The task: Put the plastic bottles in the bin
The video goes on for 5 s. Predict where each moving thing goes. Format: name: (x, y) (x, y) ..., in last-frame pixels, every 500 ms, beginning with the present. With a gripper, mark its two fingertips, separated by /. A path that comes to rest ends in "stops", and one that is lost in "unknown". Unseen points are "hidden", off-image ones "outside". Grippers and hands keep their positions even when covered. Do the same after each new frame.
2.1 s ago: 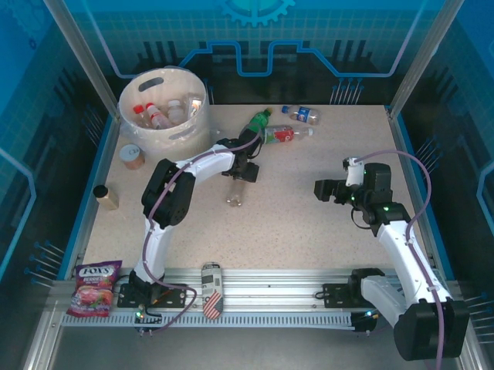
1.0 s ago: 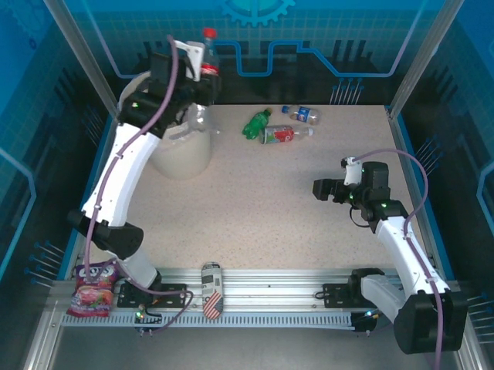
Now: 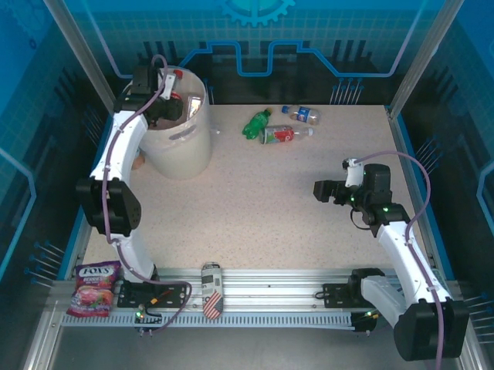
robot's left gripper: (165, 106)/(177, 108) (157, 98)/(184, 103) (164, 95)/(178, 96) (164, 98)/(179, 99) (152, 84)/(179, 84) (221, 82)/(248, 95) (261, 115)/(281, 127) (258, 130)/(277, 140) (262, 137)/(278, 146) (279, 149)/(293, 161) (262, 113)/(282, 122)

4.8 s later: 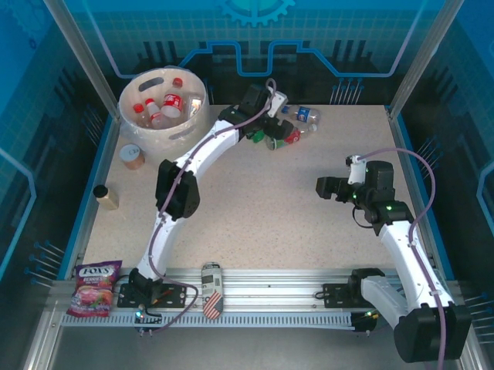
small green bottle: (261, 127) (262, 126) (262, 126) (262, 130) (262, 133) (262, 137) (257, 139) (279, 129) (201, 69) (149, 82) (152, 96)
white-capped bottle with red and green label: (290, 136) (292, 135) (293, 142) (298, 146) (303, 150) (301, 146) stops
robot's left gripper: (267, 117)/(287, 129) (255, 124)/(275, 129) (254, 128)/(268, 130) (254, 136)/(270, 139) (251, 140)/(274, 144) (247, 137)/(267, 137) (248, 144)/(263, 145) (268, 127)/(282, 132) (190, 81)/(208, 84) (141, 93)/(159, 92) (146, 105)/(164, 104)
robot's right gripper: (320, 181)/(343, 182) (320, 183)/(344, 184) (318, 183)/(342, 184) (316, 185)/(340, 185) (314, 184)/(337, 183) (316, 185)/(340, 184) (312, 184)/(335, 184) stops

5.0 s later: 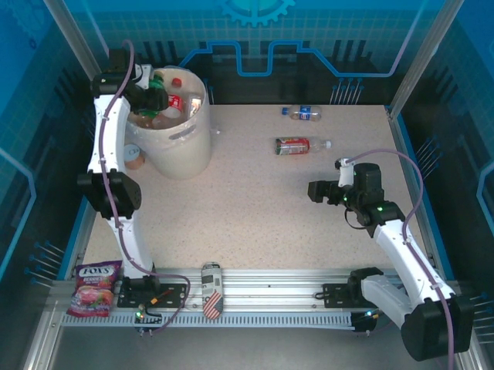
white-capped bottle with red and green label: (301, 146) (301, 145) (301, 145) (301, 145) (302, 146) (306, 150) (310, 154) (312, 156) (309, 157) (314, 157) (309, 161)
robot's left gripper: (146, 105)/(164, 104) (138, 104)/(165, 102) (152, 91)/(183, 95) (249, 109)/(273, 124) (268, 136)/(288, 146) (277, 137)/(296, 144) (285, 166)/(298, 172) (285, 180)/(300, 189) (266, 173)/(286, 176) (261, 167)/(281, 166) (268, 160)/(285, 153)
robot's right gripper: (311, 185)/(335, 184) (310, 185)/(334, 184) (308, 176)/(331, 176) (311, 174)/(334, 175) (311, 185)/(334, 187) (311, 189)/(334, 191) (314, 188)/(335, 190) (319, 166)/(341, 172) (310, 156)/(331, 158) (307, 166)/(321, 167) (301, 172)/(314, 172)

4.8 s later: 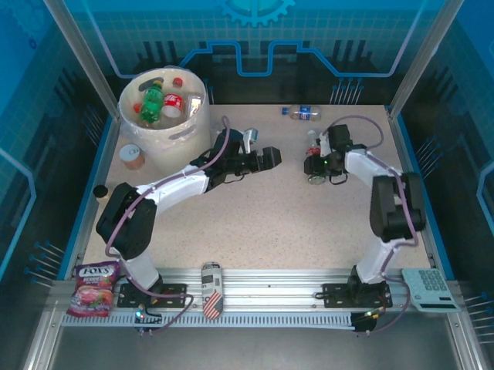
white-capped bottle with red and green label: (315, 159) (300, 163) (289, 166) (275, 137) (226, 94) (185, 91) (144, 88) (147, 95) (153, 100) stops
robot's left gripper: (262, 163)/(281, 158) (276, 166)/(292, 158) (286, 166)/(296, 161) (286, 149)/(295, 145) (201, 80)/(214, 80) (120, 76)/(138, 75) (129, 82)/(145, 82) (139, 97)/(159, 98) (139, 95)/(169, 96) (142, 93)/(166, 93) (149, 96)/(166, 98)
robot's right gripper: (307, 169)/(320, 170) (290, 186)/(301, 184) (284, 183)/(295, 180) (288, 174)/(305, 170) (300, 177)/(316, 175) (298, 179)/(315, 179) (298, 181)/(315, 181) stops

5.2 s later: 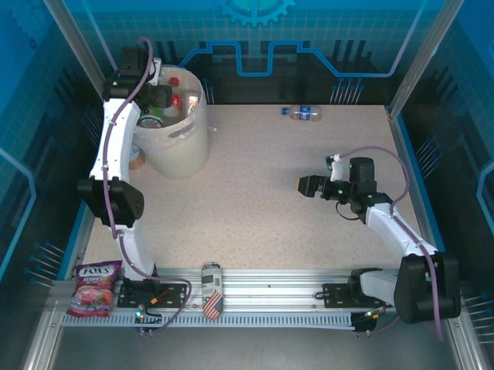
small Pepsi bottle with blue cap: (303, 113) (303, 113) (303, 113) (303, 113) (303, 113) (300, 113) (305, 117) (306, 117) (307, 116) (308, 116) (311, 120)
robot's left gripper: (145, 95)/(164, 98) (137, 99)/(167, 102) (138, 85)/(171, 89) (201, 135)/(230, 141) (215, 174)/(242, 179) (217, 172)/(244, 176) stops
robot's right gripper: (298, 183)/(315, 184) (300, 177)/(318, 179) (308, 147)/(330, 149) (305, 119)/(319, 122) (307, 110)/(323, 117) (304, 109)/(319, 117) (309, 138)/(325, 146) (302, 126)/(327, 127) (297, 121)/(320, 123) (299, 126)/(318, 129) (303, 130)/(316, 133)

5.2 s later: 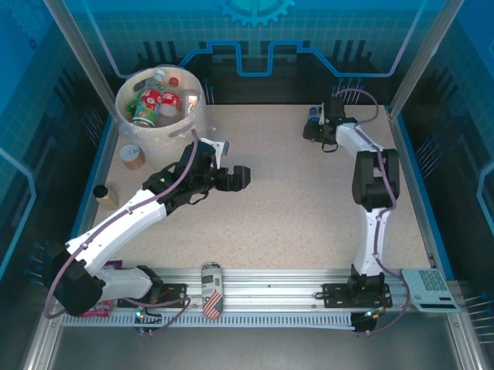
small Pepsi bottle with blue cap: (313, 123) (294, 137) (275, 153) (266, 144) (259, 133) (172, 59) (167, 86) (176, 103) stops
robot's left gripper: (220, 171)/(247, 173) (243, 160)/(264, 154) (262, 161)/(280, 151) (267, 155)/(277, 149) (253, 127)/(263, 121) (147, 45)/(160, 39) (158, 85)/(172, 80) (155, 91)/(179, 85) (159, 90)/(175, 86) (168, 95)/(183, 92) (145, 92)/(171, 89)
robot's right gripper: (307, 134)/(320, 137) (298, 160)/(308, 159) (276, 174)/(285, 169) (271, 176)/(281, 171) (281, 166)/(297, 157) (288, 172)/(304, 166) (289, 174)/(307, 169) (289, 178)/(307, 173) (289, 179)/(307, 174) (290, 179)/(308, 174) (292, 167)/(312, 160)

